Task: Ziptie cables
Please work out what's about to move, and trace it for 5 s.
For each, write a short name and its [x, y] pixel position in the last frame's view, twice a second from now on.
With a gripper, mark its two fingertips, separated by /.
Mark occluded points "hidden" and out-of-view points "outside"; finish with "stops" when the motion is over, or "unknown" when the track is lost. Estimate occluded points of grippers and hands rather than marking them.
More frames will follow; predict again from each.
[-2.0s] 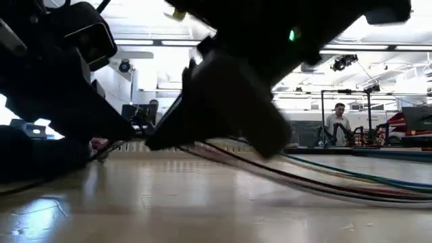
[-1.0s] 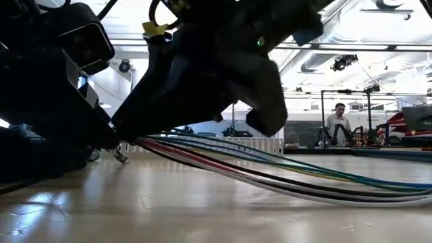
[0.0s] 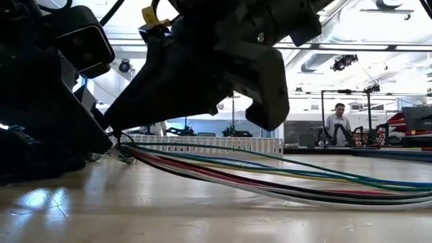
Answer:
multicolored cable bundle: [257, 177] [257, 179] [257, 181] [257, 182] [257, 184] [260, 184] [263, 184] [261, 182] [261, 181] [267, 183] [267, 184]
black zip tie: [88, 147] [88, 149] [88, 151] [86, 154] [84, 156] [89, 168] [94, 179] [92, 170] [94, 171] [113, 170] [115, 169]
left gripper: [107, 151]/[112, 143] [105, 151]/[111, 142] [102, 151]/[110, 141] [81, 162]/[97, 145] [54, 175]/[82, 150] [61, 171]/[79, 153] [69, 166]/[75, 156] [78, 168]/[115, 153] [81, 170]/[121, 155] [86, 167]/[110, 144] [116, 142]/[126, 132]
right gripper: [113, 130]/[105, 119] [115, 138]/[106, 127] [116, 147]/[108, 136] [118, 154]/[107, 138] [120, 160]/[106, 139] [125, 171]/[114, 154] [131, 182]/[121, 169] [129, 173]/[121, 163] [132, 173]/[124, 163] [165, 168]/[155, 158] [239, 152]/[217, 146]

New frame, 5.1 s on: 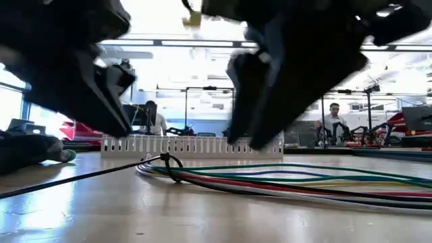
multicolored cable bundle: [267, 184] [267, 184] [258, 180] [259, 171] [252, 166] [243, 166] [240, 166] [232, 167] [227, 166] [229, 166] [232, 166]
black zip tie: [115, 169] [115, 170] [123, 171] [149, 178] [158, 173] [164, 178] [166, 181] [151, 179] [151, 177] [157, 178] [164, 180]
left gripper: [123, 136]/[130, 130] [122, 175]/[155, 164] [120, 173]/[134, 168] [99, 156]/[107, 154] [91, 163]/[98, 160] [63, 162]/[83, 156] [60, 166]/[81, 162] [69, 137]/[78, 136] [70, 117]/[77, 116] [65, 118]/[73, 117] [58, 124]/[67, 123]
right gripper: [255, 148]/[231, 143] [229, 171]/[219, 163] [268, 189]/[261, 174] [310, 183]/[303, 177] [298, 172]/[292, 169] [301, 173]/[288, 163] [307, 141]/[288, 134] [257, 116]/[249, 112] [227, 134]/[223, 129] [260, 151]/[255, 147] [307, 166]/[300, 162]

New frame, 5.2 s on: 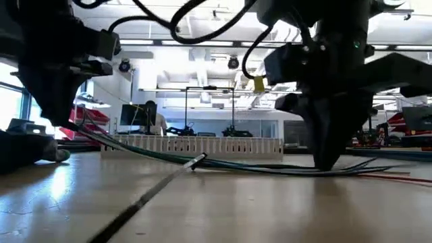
multicolored cable bundle: [233, 166] [228, 166] [228, 167] [233, 162] [234, 162] [230, 165] [231, 166] [232, 166] [235, 166] [239, 166] [243, 167]
black zip tie: [166, 181] [167, 179] [160, 178] [165, 173] [167, 173] [164, 175] [165, 175] [167, 173] [186, 174] [218, 177] [250, 180]
left gripper: [56, 126]/[65, 126] [53, 131]/[61, 130] [54, 132]/[63, 131] [56, 132]/[66, 131] [56, 132]/[67, 130] [54, 132]/[64, 131] [55, 131]/[64, 130] [56, 131]/[66, 130] [56, 135]/[66, 133] [55, 143]/[65, 140] [54, 150]/[65, 146]
right gripper: [325, 171]/[319, 168] [323, 147]/[317, 144] [244, 166]/[237, 162] [277, 170]/[270, 166] [308, 160]/[303, 157] [331, 144]/[327, 140] [300, 150]/[295, 147] [256, 162]/[250, 159] [250, 159]/[244, 156] [269, 145]/[263, 142] [288, 132]/[281, 129]

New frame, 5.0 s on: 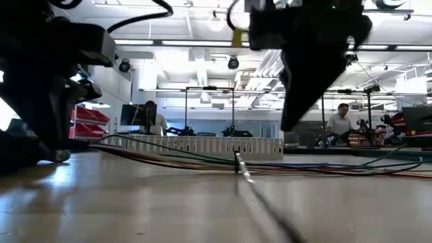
multicolored cable bundle: [243, 167] [243, 166] [240, 166] [236, 168] stops
black zip tie: [250, 180] [275, 184] [299, 182] [303, 175] [306, 171] [310, 168] [311, 165] [311, 154] [310, 160] [307, 168] [275, 123]
left gripper: [54, 150]/[65, 146] [53, 149]/[64, 146] [40, 151]/[60, 139] [75, 158]/[100, 139] [156, 164]/[174, 147] [237, 170]/[248, 155] [253, 171]/[261, 160] [245, 179]/[251, 169] stops
right gripper: [288, 132]/[281, 129] [260, 152]/[251, 141] [261, 180]/[253, 174] [267, 179]/[258, 174] [271, 178]/[262, 172] [276, 178]/[267, 170] [278, 177]/[268, 170] [317, 157]/[310, 151] [300, 160]/[293, 154] [254, 164]/[248, 155] [257, 67]/[248, 55]

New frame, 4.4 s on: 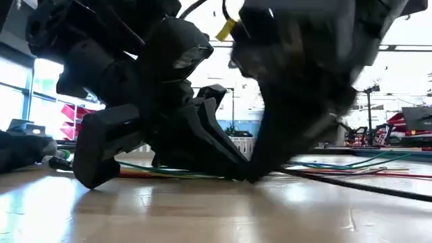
multicolored cable bundle: [235, 171] [235, 171] [235, 171] [233, 162] [225, 134] [217, 111] [212, 114] [206, 118] [217, 133] stops
black zip tie: [314, 178] [281, 132] [280, 108] [286, 129] [269, 112] [258, 80] [237, 79] [216, 78] [225, 83] [221, 84] [220, 84]
left gripper: [242, 180]/[249, 169] [242, 180]/[249, 169] [244, 179]/[250, 169] [247, 165]/[252, 155] [240, 128]/[244, 120] [231, 98]/[234, 91] [225, 102]/[228, 95] [219, 107]/[222, 99] [213, 126]/[215, 119] [216, 119]/[218, 112] [232, 121]/[235, 114]
right gripper: [253, 183]/[248, 175] [256, 86]/[248, 75] outside outside outside [294, 123]/[289, 115] [255, 107]/[249, 99] [217, 91]/[209, 82] [220, 98]/[213, 91] [215, 102]/[209, 96] [214, 103]/[209, 97]

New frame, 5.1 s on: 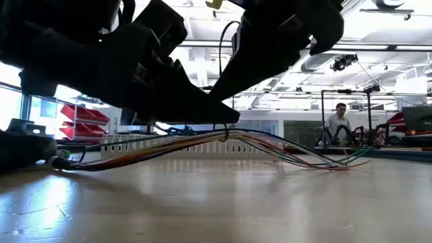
multicolored cable bundle: [215, 136] [213, 171] [203, 169] [201, 169] [201, 169] [208, 168] [214, 168] [213, 168] [213, 163] [213, 147] [212, 114]
black zip tie: [220, 84] [232, 95] [182, 111] [168, 135] [165, 142] [172, 145] [182, 147] [184, 148] [191, 154] [205, 156] [209, 127]
left gripper: [236, 122]/[239, 115] [240, 166]/[244, 159] [177, 148]/[189, 138] [82, 143]/[111, 143] [57, 173]/[87, 166] [62, 179]/[83, 172] [72, 176]/[85, 172] [74, 175]/[85, 171] [84, 167]/[93, 165] [103, 147]/[111, 145] [128, 105]/[134, 102]
right gripper: [215, 103]/[209, 97] [229, 80]/[223, 74] [292, 99]/[284, 95] [287, 148]/[264, 139] [277, 170]/[256, 160] [319, 171]/[298, 166] [344, 161]/[305, 157] [340, 168]/[305, 160] [332, 171]/[313, 163] [318, 153]/[313, 151] [300, 117]/[295, 113]

